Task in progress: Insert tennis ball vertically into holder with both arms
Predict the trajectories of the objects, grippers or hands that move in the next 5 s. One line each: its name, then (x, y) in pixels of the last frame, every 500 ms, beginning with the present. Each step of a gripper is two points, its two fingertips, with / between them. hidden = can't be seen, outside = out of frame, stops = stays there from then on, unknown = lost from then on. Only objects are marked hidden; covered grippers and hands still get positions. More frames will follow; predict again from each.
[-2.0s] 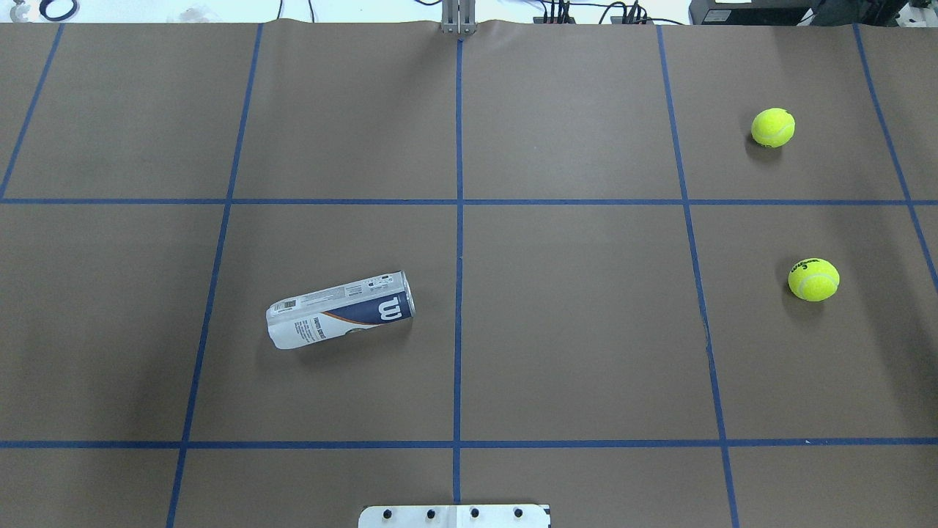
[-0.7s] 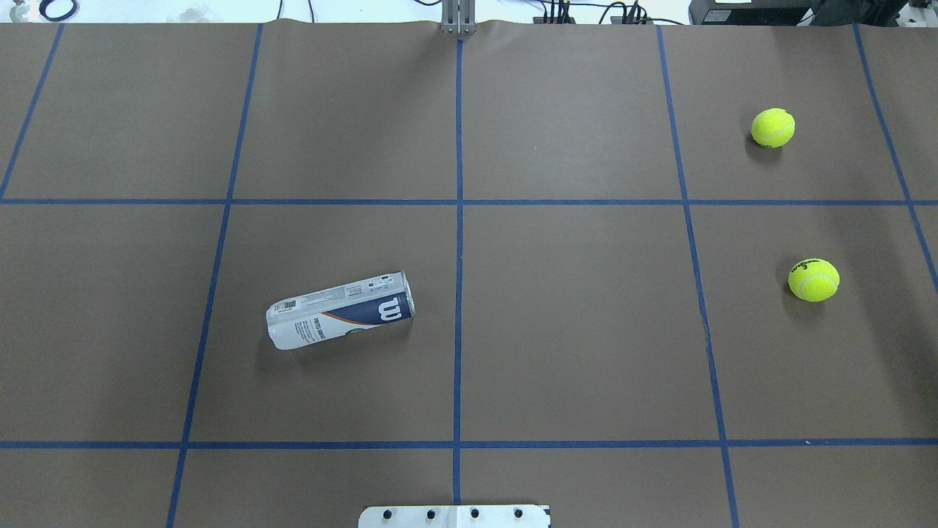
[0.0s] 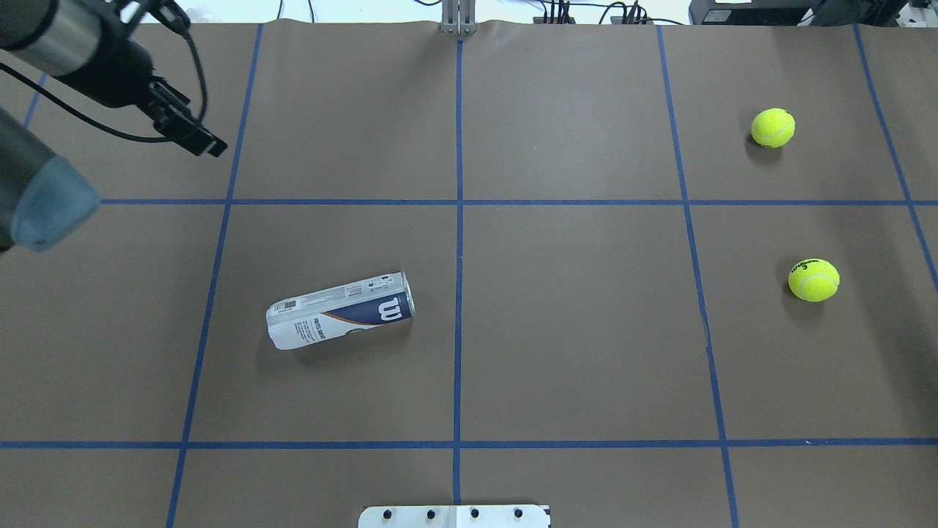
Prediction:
robot's left gripper: (186, 111)/(220, 152) (312, 177)/(338, 226) (365, 224)/(388, 276) (389, 236)/(411, 288) (399, 246)/(420, 297) (402, 260)/(421, 311) (401, 266)/(420, 317) (397, 269)/(416, 319) (397, 271)/(416, 320) (397, 273)/(416, 322) (403, 275)/(418, 316)

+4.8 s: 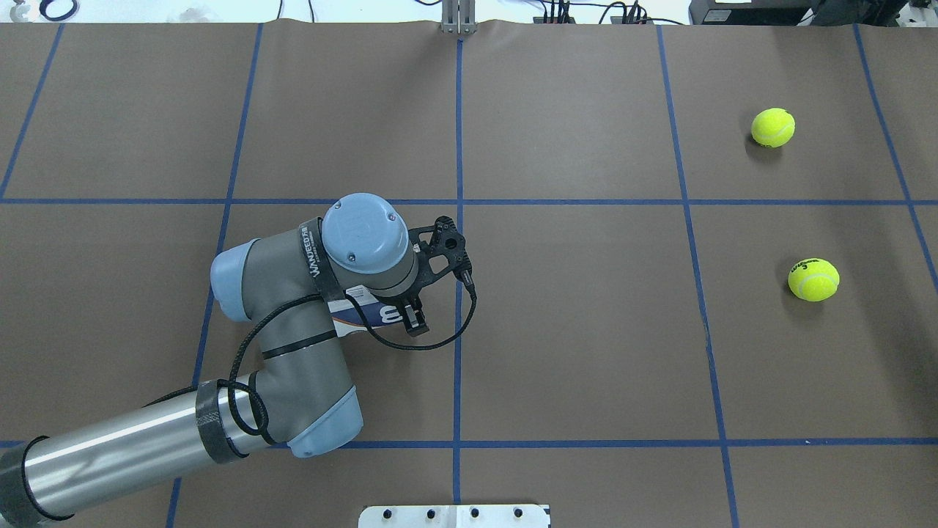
Wilson tennis ball can: (342, 315) (340, 264) (339, 214) (368, 181) (397, 149) (421, 128) (421, 155) (441, 176) (443, 180) (443, 187) (447, 198)
robot's left gripper: (400, 276)/(416, 320) (405, 247)/(423, 289) (396, 147)/(427, 190) (403, 49)/(451, 82) (396, 10)/(450, 34) (399, 66)/(450, 84) (397, 101)/(447, 117) (420, 130)/(471, 146) (419, 129)/(468, 144) (422, 140)/(470, 155) (428, 152)/(476, 168)

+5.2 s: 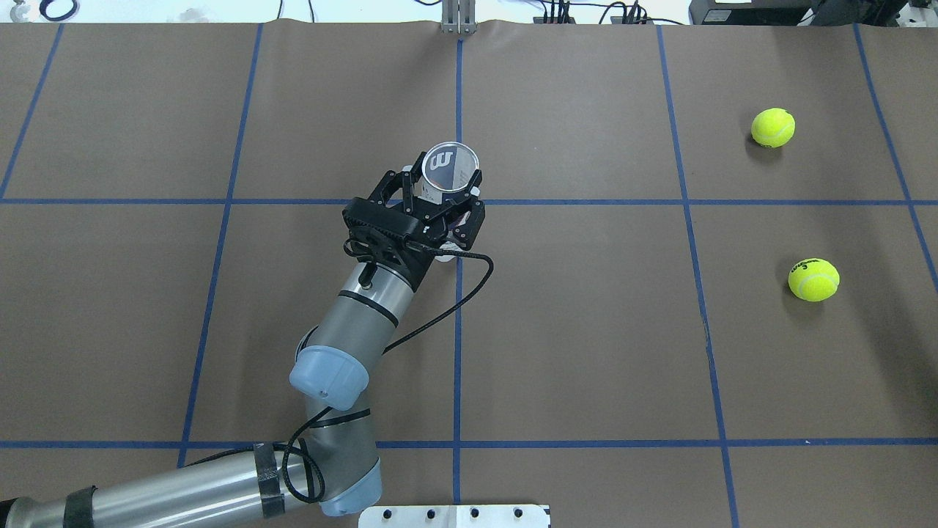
robot's left gripper: (429, 155)/(476, 171) (427, 156)/(477, 173) (422, 155)/(481, 175) (422, 127)/(486, 149) (374, 126)/(442, 158) (366, 178)/(425, 218) (341, 240)/(395, 274) (360, 261)/(412, 282) stops
robot's right gripper: outside outside outside outside outside outside outside (934, 173)/outside (851, 204)/(903, 211) (800, 251)/(851, 254) (795, 274)/(845, 272)

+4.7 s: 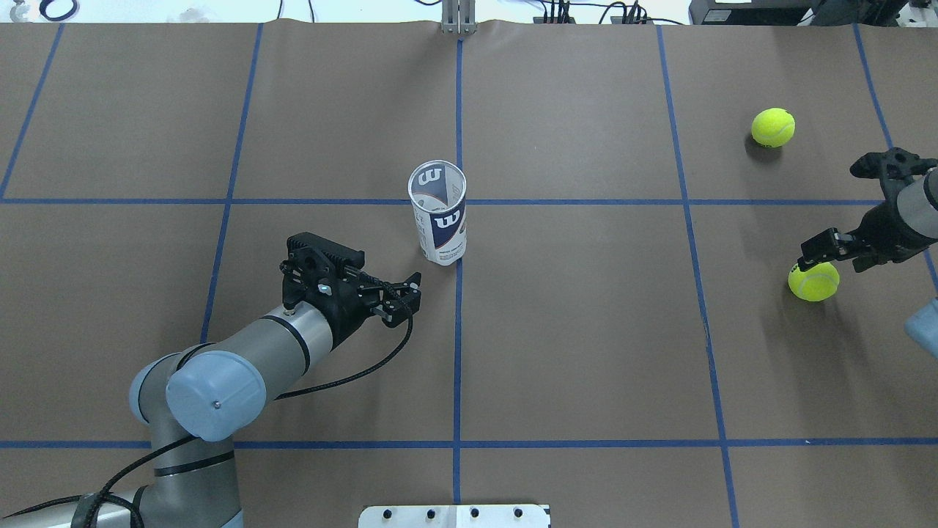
yellow tennis ball with black logo: (813, 279) (816, 279) (815, 278) (803, 250) (776, 212) (740, 175) (714, 157) (692, 149) (664, 142) (635, 141) (605, 140)
robot's left gripper: (364, 256)/(416, 276) (363, 257)/(415, 277) (363, 256)/(414, 276) (363, 257)/(415, 277) (373, 254)/(424, 272) (385, 240)/(435, 261) (397, 232)/(448, 255) (407, 227)/(457, 250) (410, 218)/(460, 241) (418, 209)/(468, 230) (420, 208)/(467, 228)
robot's right gripper: (798, 262)/(848, 262) (791, 277)/(842, 275) (788, 282)/(828, 280) (778, 259)/(813, 259) (751, 214)/(784, 216) (711, 176)/(748, 179) (688, 158)/(725, 162) (663, 151)/(701, 156) (635, 144)/(674, 152) (615, 141)/(655, 150) (581, 140)/(623, 151)

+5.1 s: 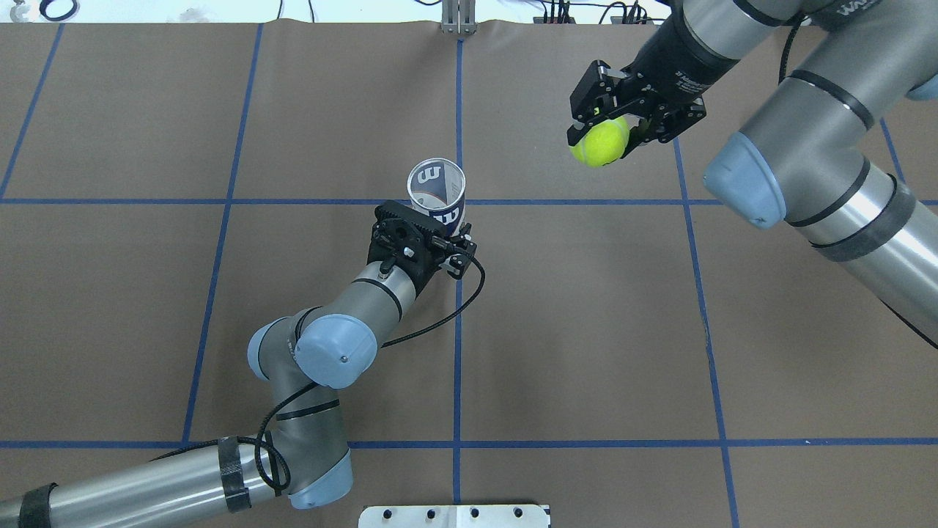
Wilson tennis ball can: (440, 210) (444, 207) (449, 204) (454, 202) (454, 199) (453, 196) stops
yellow tennis ball with black logo: (599, 139) (532, 131) (466, 124) (451, 145) (454, 152) (453, 161) (451, 160) hidden hidden hidden hidden
robot's left gripper: (421, 208)/(466, 227) (428, 208)/(464, 224) (435, 205)/(469, 221) (441, 202)/(475, 219) (440, 197)/(475, 213) (438, 192)/(473, 209) stops
robot's right gripper: (569, 140)/(612, 150) (494, 124)/(540, 137) (436, 125)/(484, 137) (421, 148)/(468, 157) (425, 154)/(473, 163) (421, 150)/(486, 164) (421, 135)/(488, 153) (450, 101)/(516, 123) (489, 89)/(552, 109) (631, 66)/(686, 67) (750, 70)/(796, 55)

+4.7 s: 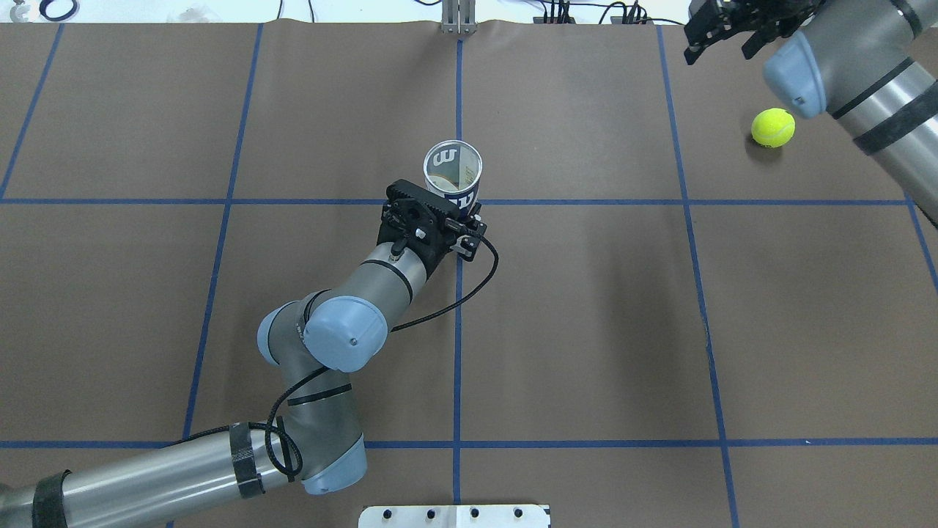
yellow tennis ball: (772, 128) (772, 128) (772, 128) (773, 128) (774, 128) (775, 129) (736, 89) (633, 52) (511, 46) (453, 90) (449, 126)
robot's right gripper: (680, 61)/(733, 56) (765, 85)/(809, 67) (774, 119)/(814, 96) (766, 136)/(805, 112) (757, 144)/(795, 120) (752, 140)/(783, 118) (722, 100)/(751, 84) (613, 53)/(650, 54) (475, 39)/(521, 54) (413, 85)/(464, 101) (424, 123)/(471, 136)

